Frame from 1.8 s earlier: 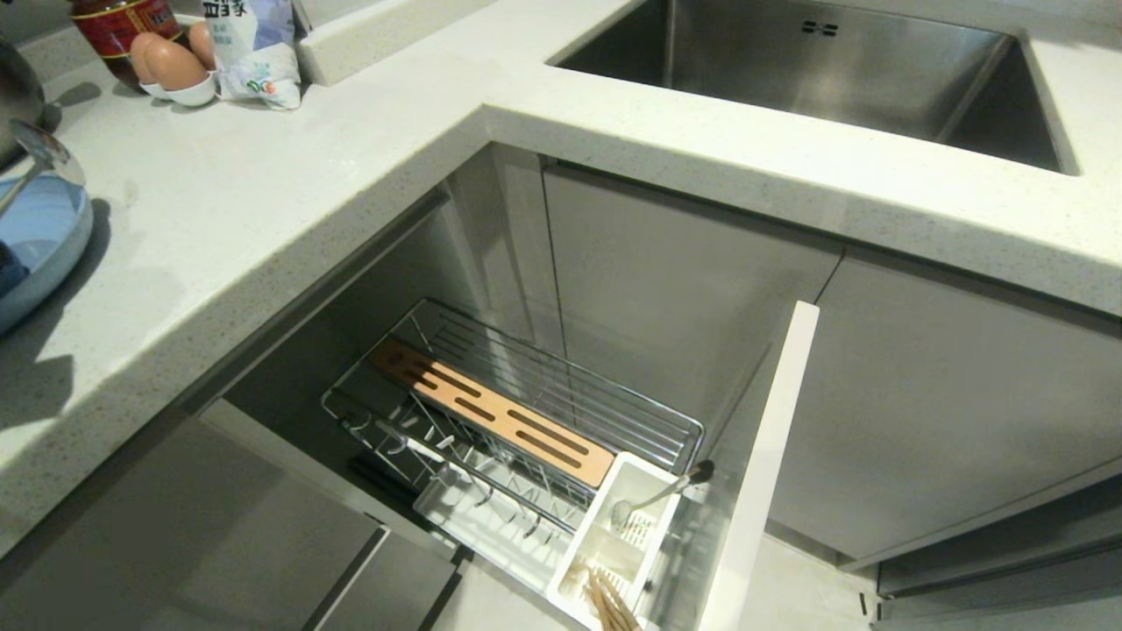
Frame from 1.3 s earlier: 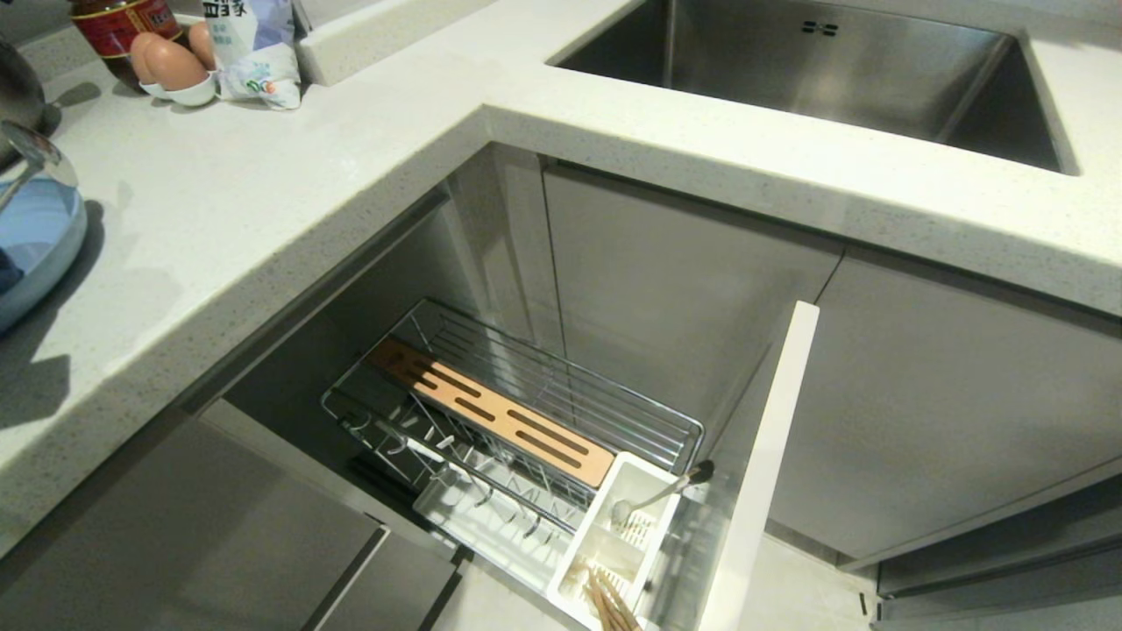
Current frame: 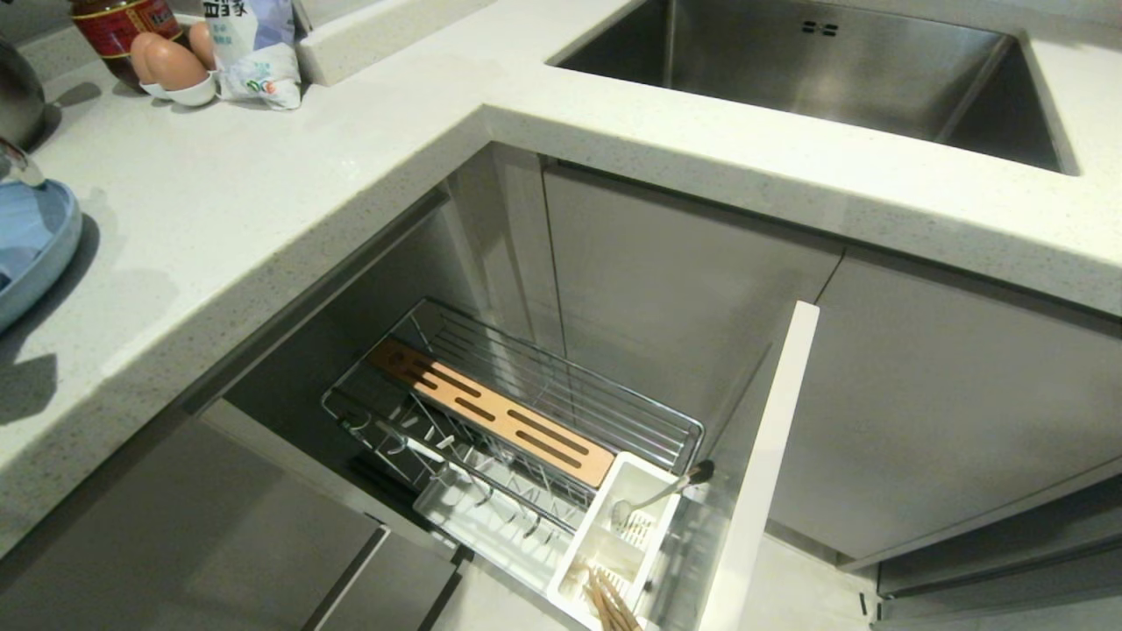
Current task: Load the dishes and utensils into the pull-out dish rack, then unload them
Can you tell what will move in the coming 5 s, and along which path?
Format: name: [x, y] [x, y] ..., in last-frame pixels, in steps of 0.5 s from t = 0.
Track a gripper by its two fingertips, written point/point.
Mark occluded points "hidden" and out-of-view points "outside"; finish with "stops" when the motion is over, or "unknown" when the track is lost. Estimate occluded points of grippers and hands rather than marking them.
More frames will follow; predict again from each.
pull-out dish rack drawer: [572, 466] [572, 466] [572, 466] [572, 466] [572, 466] [572, 466] [574, 468] [560, 464] [540, 459] [516, 452] [447, 418]
metal spoon: [3, 179] [7, 256] [7, 261] [7, 261] [7, 261] [7, 261] hidden hidden hidden hidden hidden
robot's left gripper: outside outside outside/[11, 218] outside [183, 94]/[185, 93] [554, 187]/[556, 187] [747, 365]/[750, 366] [804, 475]/[807, 476] [779, 489]/[782, 490] [705, 420]/[707, 421] [587, 366]/[588, 366]

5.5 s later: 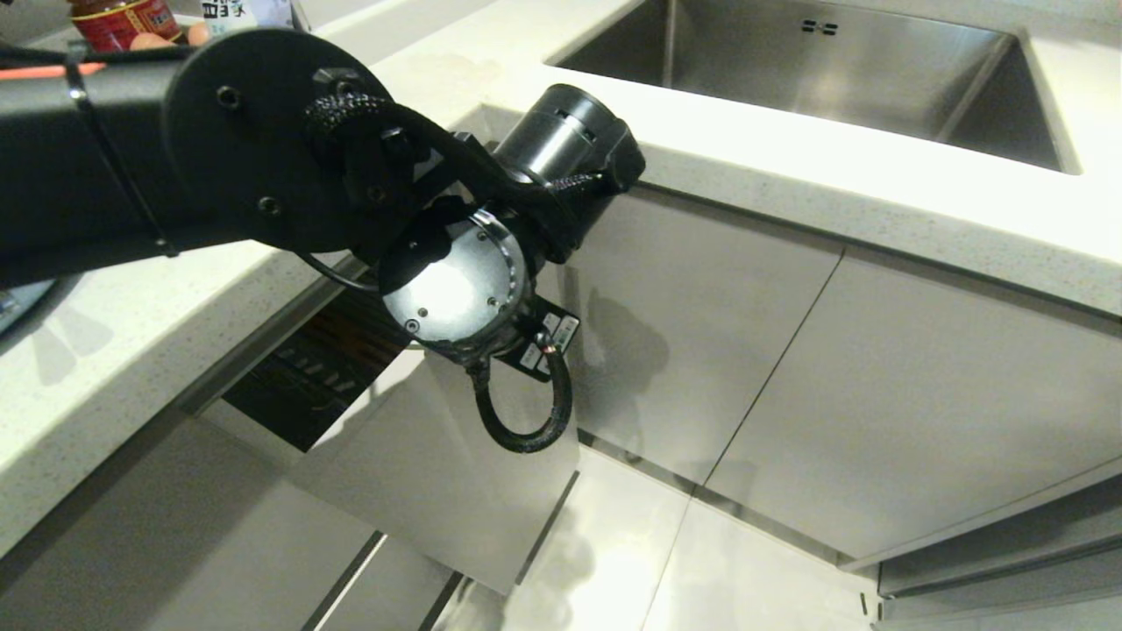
pull-out dish rack drawer: [409, 398] [385, 380] [373, 369] [372, 368] [372, 368] [372, 368] [372, 368] [372, 368] [381, 373] [391, 379] [417, 400]
metal spoon: [7, 261] [7, 261] [7, 261] [7, 261] [7, 261] [7, 261] [7, 261] [7, 261] [26, 266] [47, 271] [122, 280]
blue plate: [5, 256] [5, 256] [5, 256] [5, 256] [5, 256] [5, 256] [5, 256] [5, 256] [12, 267] [20, 278] [58, 298]
robot's left gripper: [506, 328]/[508, 328] [433, 298]/[434, 299] [429, 296]/[431, 297] [450, 268]/[452, 268] [250, 106]/[252, 106] outside outside outside outside stops

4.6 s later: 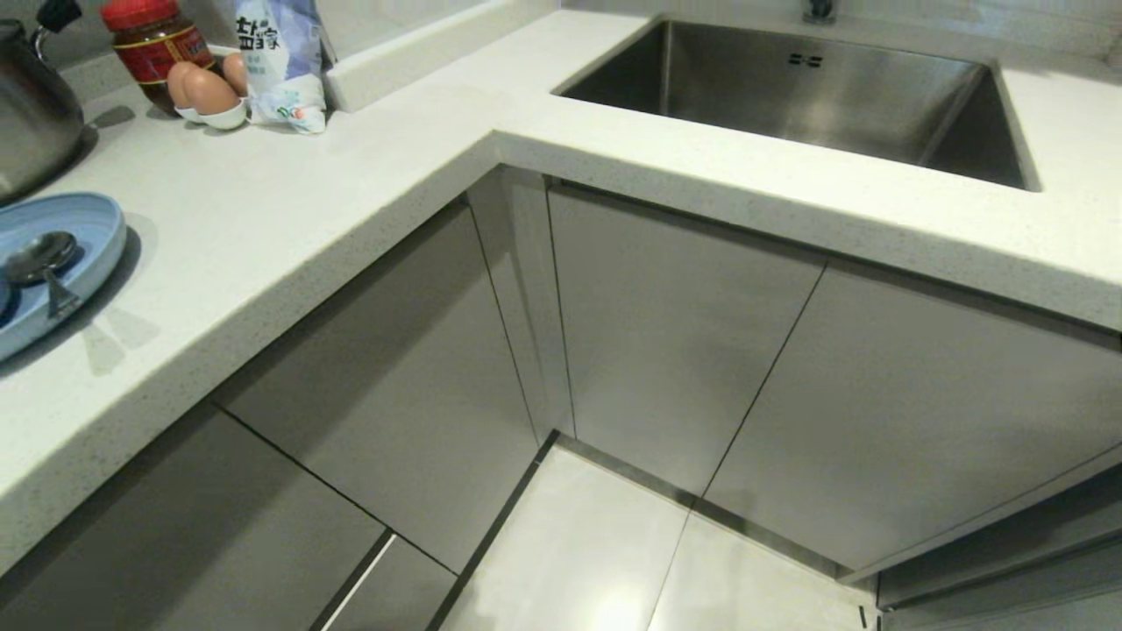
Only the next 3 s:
pull-out dish rack drawer: [393, 380] [421, 405] [439, 430] [454, 454] [464, 475] [467, 482] [468, 484]
metal spoon: [51, 272] [137, 283] [202, 298] [255, 315] [292, 332] [303, 338] [305, 340]
blue plate: [21, 280] [71, 301] [135, 316] [196, 330] [240, 345] [252, 350] [254, 352]

